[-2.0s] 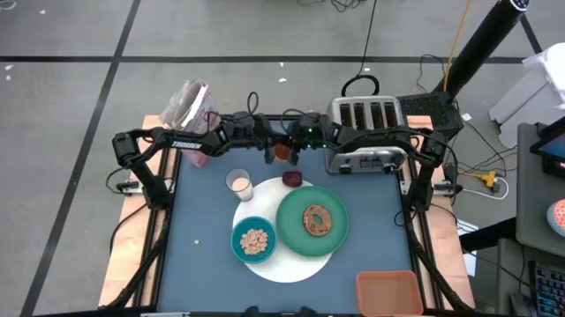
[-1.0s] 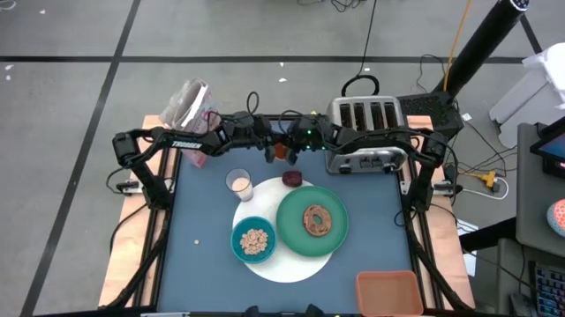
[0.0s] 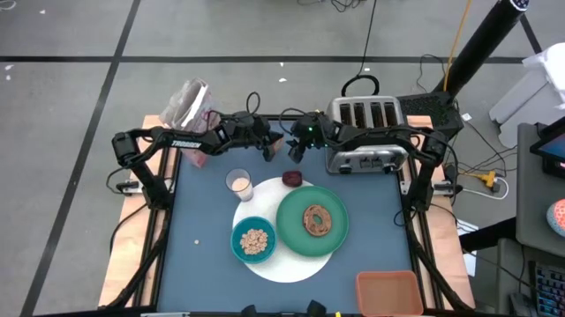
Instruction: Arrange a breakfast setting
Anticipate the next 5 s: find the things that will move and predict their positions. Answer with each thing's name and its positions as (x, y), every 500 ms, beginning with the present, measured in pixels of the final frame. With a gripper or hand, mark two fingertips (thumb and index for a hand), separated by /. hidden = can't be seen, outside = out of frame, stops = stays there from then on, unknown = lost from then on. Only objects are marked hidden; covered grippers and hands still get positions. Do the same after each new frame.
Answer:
spoon with light blue handle: hidden hidden (255, 140) (233, 176) (219, 205) (213, 236) (216, 236) (218, 235) stops
robot's left gripper: (281, 136)/(281, 136) (279, 126)/(279, 126) (256, 129)/(256, 129) (233, 163)/(233, 163) (221, 194)/(221, 194) (218, 226)/(218, 226) (222, 231)/(222, 231) (220, 229)/(220, 229) (219, 225)/(219, 225) (218, 226)/(221, 224) (221, 229)/(224, 227)
robot's right gripper: (285, 141)/(289, 134) (286, 140)/(290, 133) (286, 140)/(289, 132) (281, 139)/(283, 131) stops

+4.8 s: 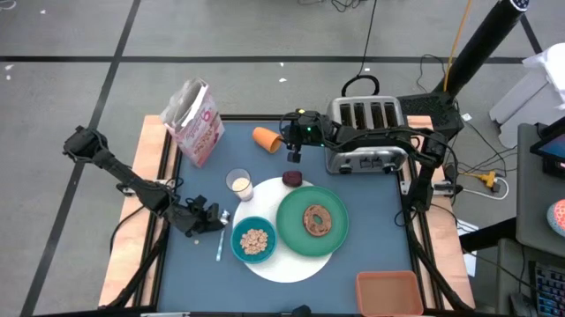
orange cup: (267, 139) (267, 139) (267, 139) (267, 139) (267, 139) (267, 139) (267, 139) (267, 142) (274, 137) (282, 130) (296, 132)
human hand: outside outside (301, 315)/(304, 311) (298, 315)/(300, 309) (298, 313)/(299, 302) (298, 311)/(298, 297) (296, 309)/(300, 297) (296, 310)/(301, 298) outside outside outside
robot's right gripper: (278, 137)/(279, 130) (278, 137)/(281, 125) (269, 122)/(272, 109) (272, 135)/(273, 122) (275, 138)/(276, 126) (274, 138)/(275, 127) (276, 135)/(277, 130) (275, 133)/(275, 133) (285, 127)/(285, 127) (304, 122)/(304, 122) (303, 121)/(303, 121)

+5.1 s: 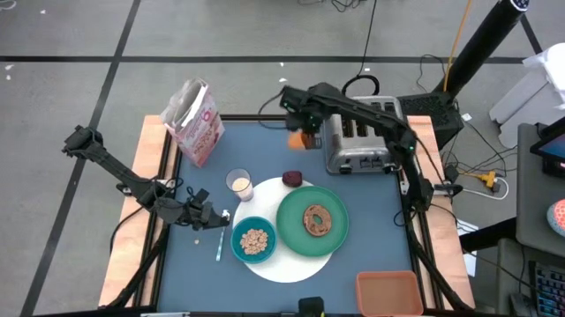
orange cup: (303, 139) (309, 151) (308, 153) (306, 154) (305, 155) (305, 156) (300, 158) stops
robot's left gripper: (227, 225)/(229, 223) (227, 225)/(229, 223) (227, 225)/(229, 223) (227, 224)/(229, 223) (227, 224)/(229, 223) (227, 224)/(229, 223) (227, 224)/(229, 223) (227, 224)/(229, 223) (229, 223)/(228, 223) (236, 199)/(234, 201) (240, 178)/(239, 182)
robot's right gripper: (308, 129)/(308, 129) (312, 140)/(312, 139) (310, 141)/(310, 141) (308, 144)/(306, 140) (308, 142)/(306, 138) (303, 144)/(300, 140) (302, 145)/(299, 141) (303, 136)/(301, 131) (314, 107)/(315, 101) (338, 111)/(339, 105) (346, 118)/(348, 112)

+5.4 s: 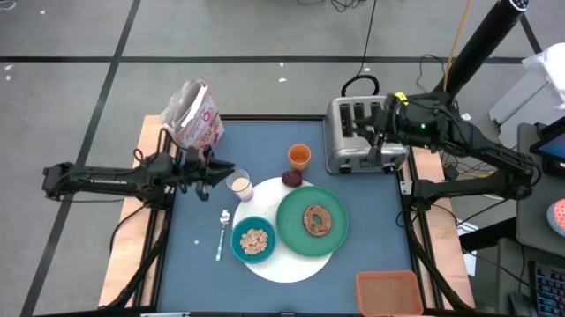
robot's left gripper: (236, 166)/(235, 170) (221, 163)/(221, 168) (212, 168)/(212, 173) (216, 170)/(216, 175) (221, 172)/(221, 177) (222, 178)/(221, 183) stops
robot's right gripper: (350, 127)/(352, 121) (351, 144)/(353, 139) (363, 151)/(365, 146) (365, 154)/(366, 149) (365, 154)/(366, 149) (365, 155)/(366, 151) (359, 167)/(359, 167) (362, 172)/(362, 172) (362, 177)/(362, 177) (354, 181)/(354, 181) (353, 188)/(353, 188)

